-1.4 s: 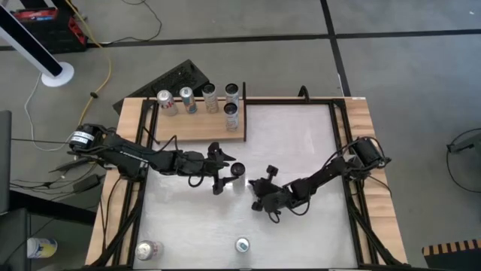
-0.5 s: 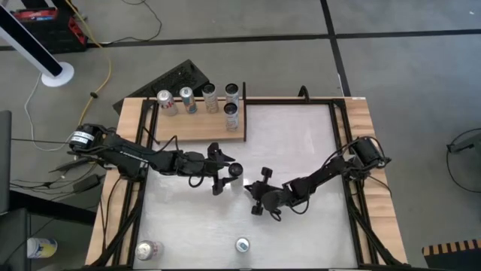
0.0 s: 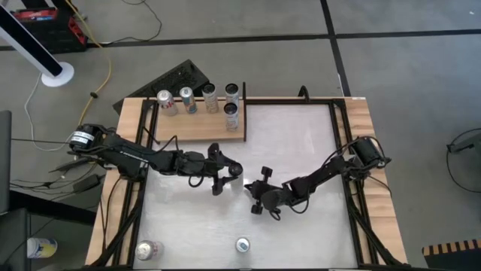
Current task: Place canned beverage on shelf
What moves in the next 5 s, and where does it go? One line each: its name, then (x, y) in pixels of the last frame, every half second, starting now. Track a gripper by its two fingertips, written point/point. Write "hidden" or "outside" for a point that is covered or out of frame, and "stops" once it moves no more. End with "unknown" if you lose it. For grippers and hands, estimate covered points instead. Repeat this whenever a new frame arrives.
silver can with black lid: (236, 177) (226, 162) (215, 148) (211, 137) (210, 127) (210, 118) stops
robot's left gripper: (236, 162)/(238, 177) (235, 161)/(236, 173) (215, 139)/(218, 151) (206, 119)/(209, 130) (207, 110)/(210, 120) (207, 106)/(210, 116) (207, 105)/(210, 117) (207, 103)/(211, 116) (207, 98)/(210, 111) (203, 118)/(205, 132) (202, 124)/(204, 135)

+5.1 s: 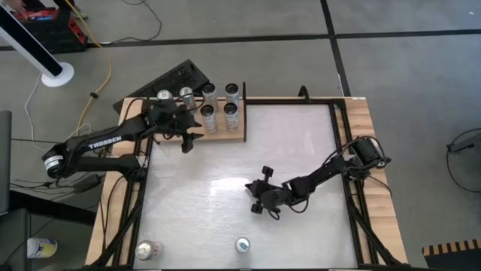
robot's left gripper: (202, 126)/(204, 134) (208, 128)/(208, 128) (207, 124)/(207, 124) (207, 120)/(207, 120) (212, 131)/(212, 131) (218, 171)/(218, 171) (197, 228)/(197, 228) (223, 231)/(217, 238) (247, 244)/(232, 263) (255, 238)/(243, 258) (253, 238)/(241, 258)

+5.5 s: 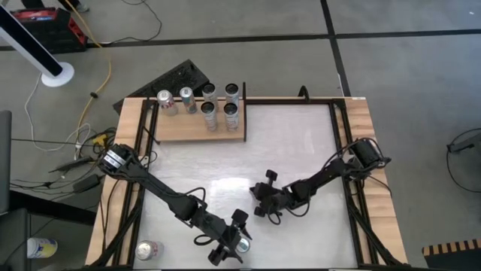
slim blue and silver can: (242, 245) (236, 231) (220, 189) (195, 139) (189, 126) (190, 120) (191, 120) (191, 120) (190, 120) stops
robot's left gripper: (252, 240)/(242, 257) (248, 236)/(241, 248) (227, 183)/(223, 197) (196, 129)/(197, 142) (191, 114)/(194, 125) (192, 108)/(194, 118) (195, 109)/(196, 119) (192, 108)/(194, 120) stops

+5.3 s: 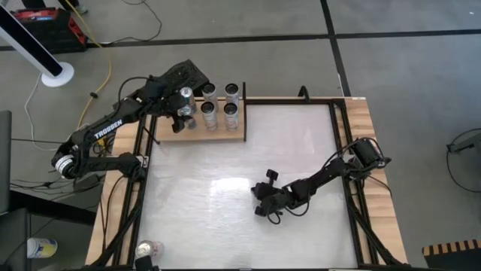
robot's left gripper: (189, 106)/(192, 117) (189, 106)/(193, 118) (187, 98)/(192, 112) (195, 134)/(192, 148) (191, 196)/(184, 215) (169, 232)/(167, 252) (151, 239)/(151, 259) (149, 240)/(149, 261) stops

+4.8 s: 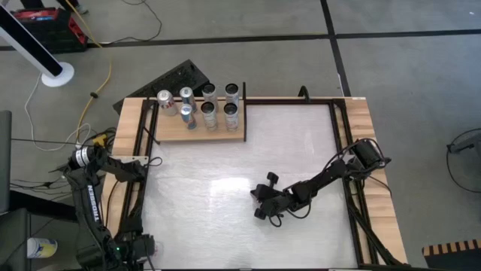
silver and red soda can: (150, 250) (150, 250) (150, 250) (150, 250) hidden (174, 205) (177, 176) (174, 146) (167, 131) (167, 125) (168, 124)
robot's left gripper: (147, 240)/(147, 260) (147, 241)/(147, 261) (146, 242)/(146, 262) (146, 245)/(145, 259) (150, 233)/(149, 247) (167, 205)/(166, 219) (176, 168)/(175, 181) (170, 134)/(170, 147) (164, 117)/(163, 128) (164, 111)/(164, 121) (167, 113)/(166, 123)
robot's right gripper: (250, 192)/(251, 191) (250, 192)/(251, 191) (250, 192)/(250, 191) (250, 192)/(250, 191) (250, 192)/(250, 191) (250, 192)/(250, 191) (250, 192)/(250, 191) (250, 192)/(251, 191) (250, 186)/(250, 185) (248, 181)/(249, 181) (249, 181)/(249, 180)

